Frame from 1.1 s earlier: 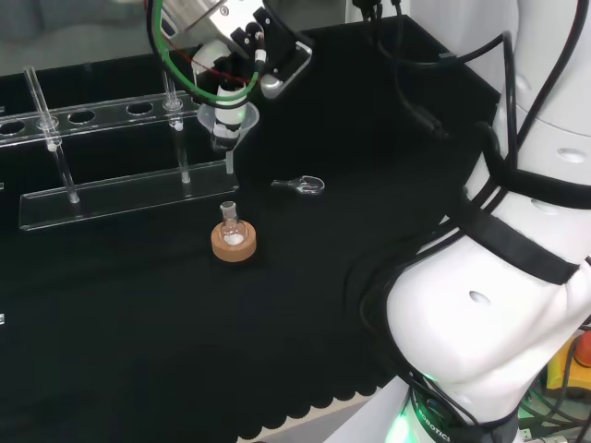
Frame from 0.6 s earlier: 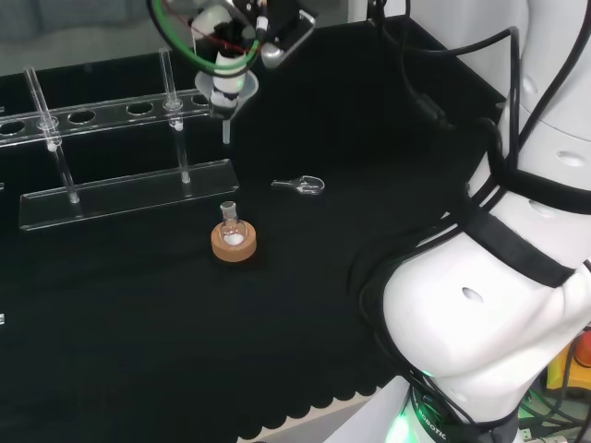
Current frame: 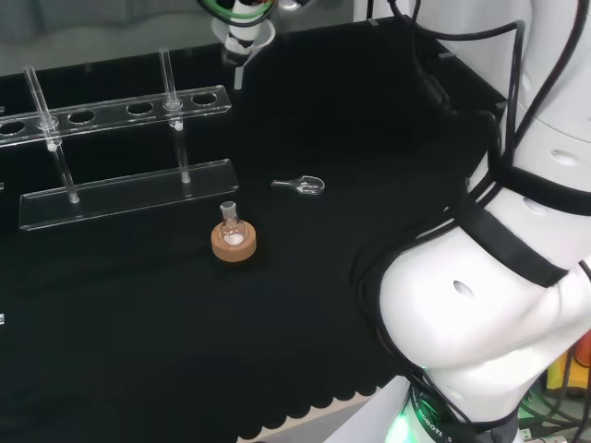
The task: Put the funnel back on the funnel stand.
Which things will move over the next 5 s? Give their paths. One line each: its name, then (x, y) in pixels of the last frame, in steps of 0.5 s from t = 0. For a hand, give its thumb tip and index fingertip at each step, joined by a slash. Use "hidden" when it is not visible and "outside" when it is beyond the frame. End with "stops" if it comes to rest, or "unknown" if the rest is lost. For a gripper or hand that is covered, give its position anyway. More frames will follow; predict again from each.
translucent plastic funnel: (243, 43) (234, 36) (197, 40) (199, 45) (204, 51) (206, 56) (209, 63) (209, 69) (205, 74) (207, 84) (203, 94)
five-fingered robot hand: (233, 60)/(239, 32) (222, 52)/(230, 25) (189, 58)/(195, 29) (191, 63)/(197, 34) (196, 68)/(202, 40) (198, 73)/(204, 45) (201, 80)/(206, 53) (201, 85)/(206, 59) (198, 87)/(202, 60) (200, 89)/(200, 60) (197, 92)/(195, 60)

